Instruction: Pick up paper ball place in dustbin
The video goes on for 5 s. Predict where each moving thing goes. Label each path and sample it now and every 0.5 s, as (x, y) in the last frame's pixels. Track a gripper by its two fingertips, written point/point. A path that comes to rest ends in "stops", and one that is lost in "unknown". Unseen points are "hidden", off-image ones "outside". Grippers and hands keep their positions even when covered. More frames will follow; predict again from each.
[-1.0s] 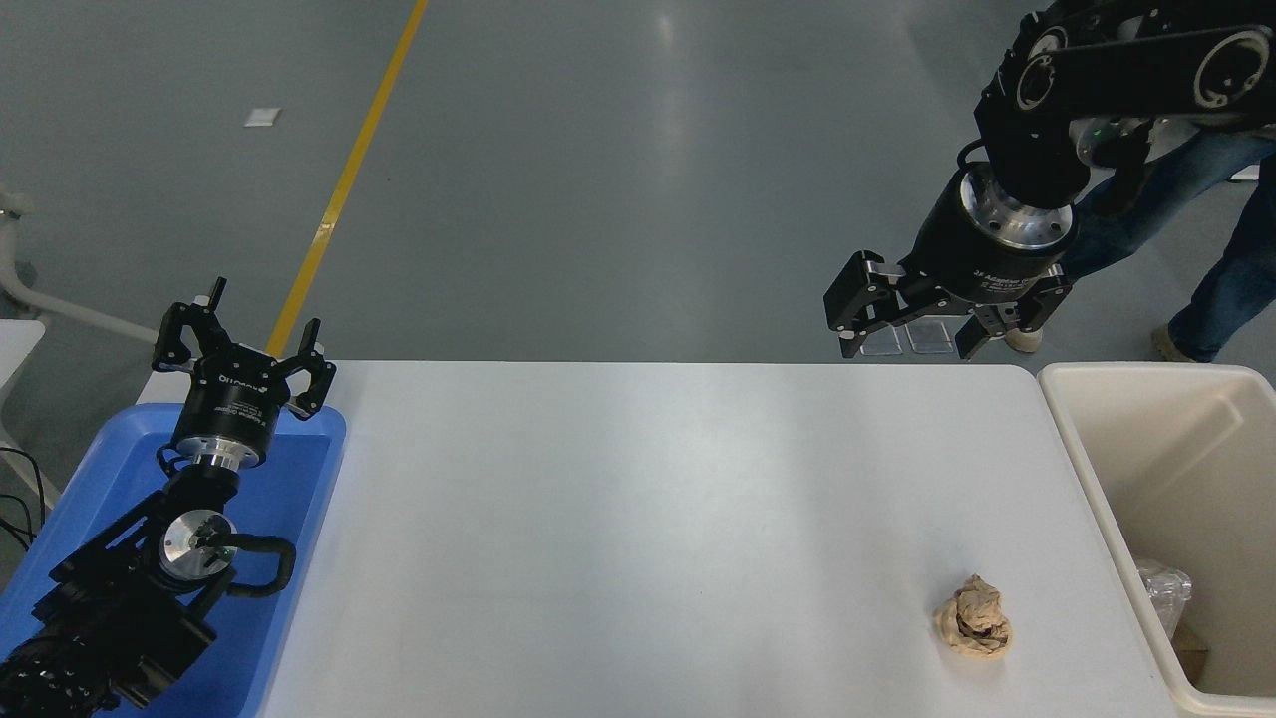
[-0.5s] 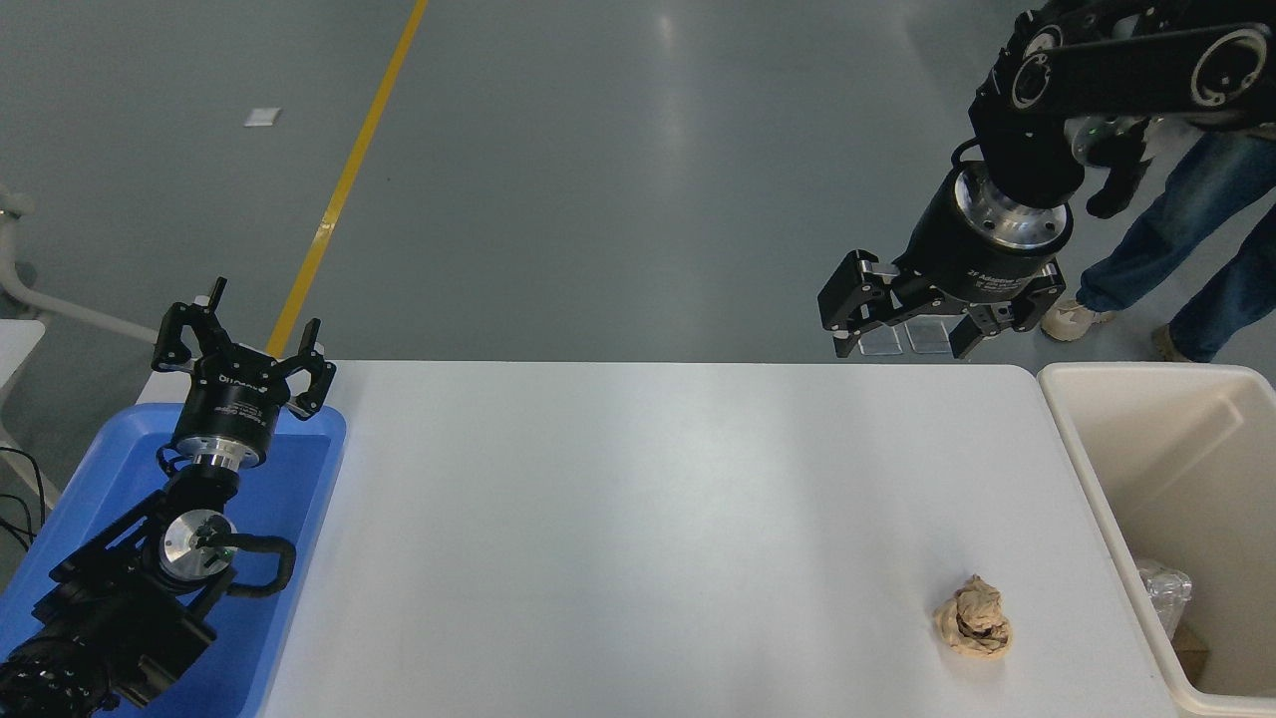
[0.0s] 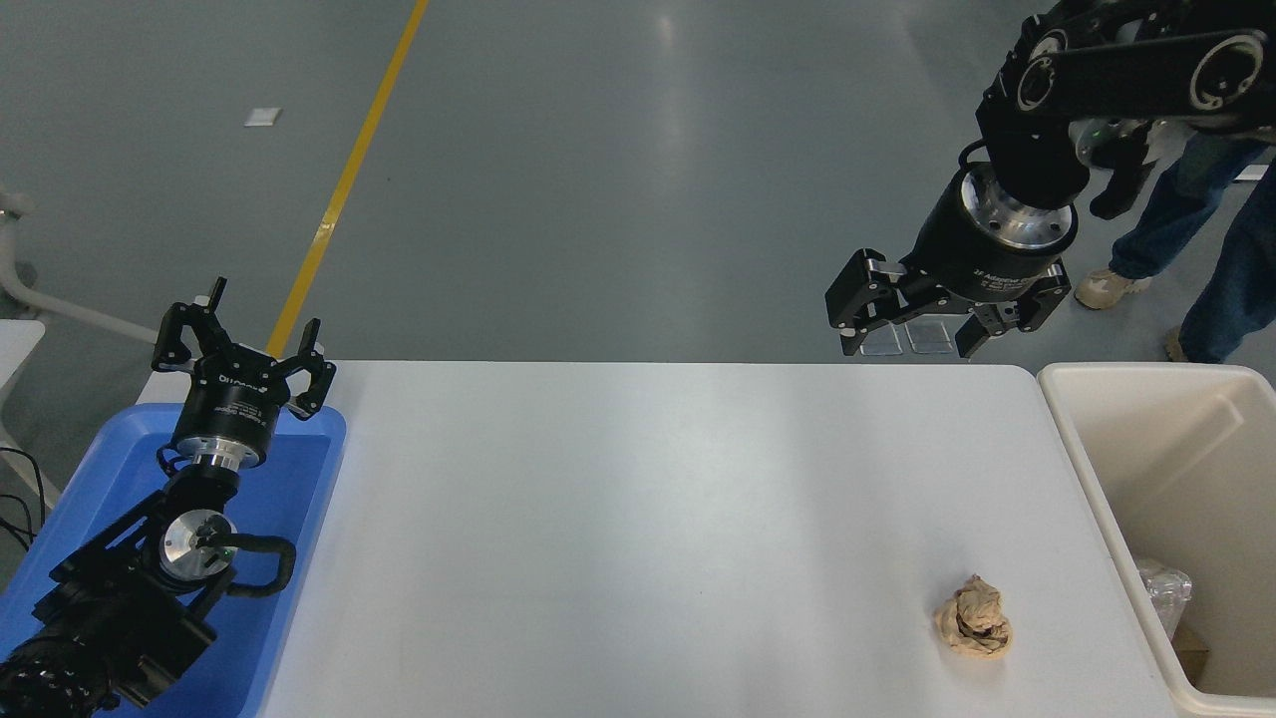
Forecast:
crumpled brown paper ball: (973, 620) (973, 620) (973, 620) (973, 620) (973, 620) (973, 620) (975, 623) (992, 617) (1011, 529) (1012, 344) (1077, 247)
robot's right gripper: (856, 349)/(962, 352) (883, 336)/(988, 347) (926, 373)/(1030, 390) (1008, 427)/(1109, 441) (1033, 492)/(1132, 516) (991, 565)/(1082, 602) (966, 584)/(1050, 628) (1009, 633)/(1009, 633) (1027, 547)/(1027, 547) (1017, 331)/(1017, 331) (1069, 222)/(1069, 222)

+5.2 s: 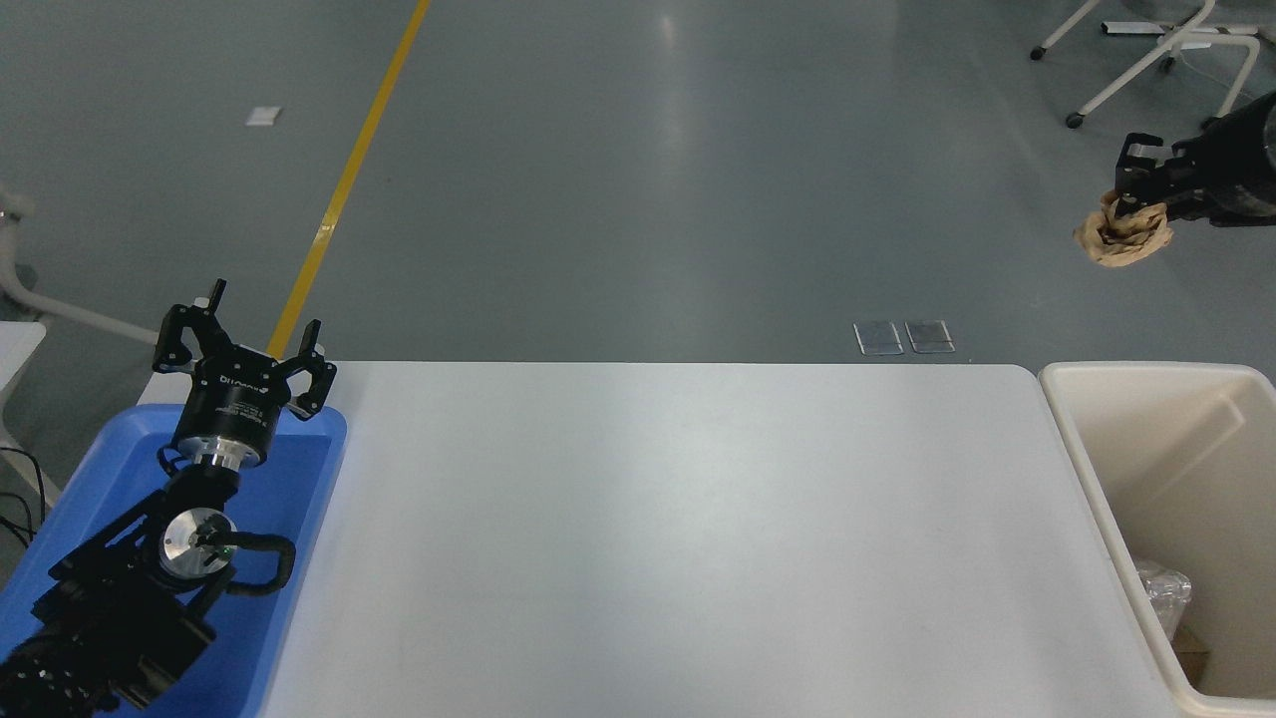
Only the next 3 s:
crumpled brown paper ball: (1122, 231) (1251, 283) (1274, 383) hidden (1154, 580) hidden hidden
robot's right gripper: (1133, 212)/(1133, 212) outside outside outside (1274, 424)/outside (1210, 275)/outside (973, 183)/(1055, 219)

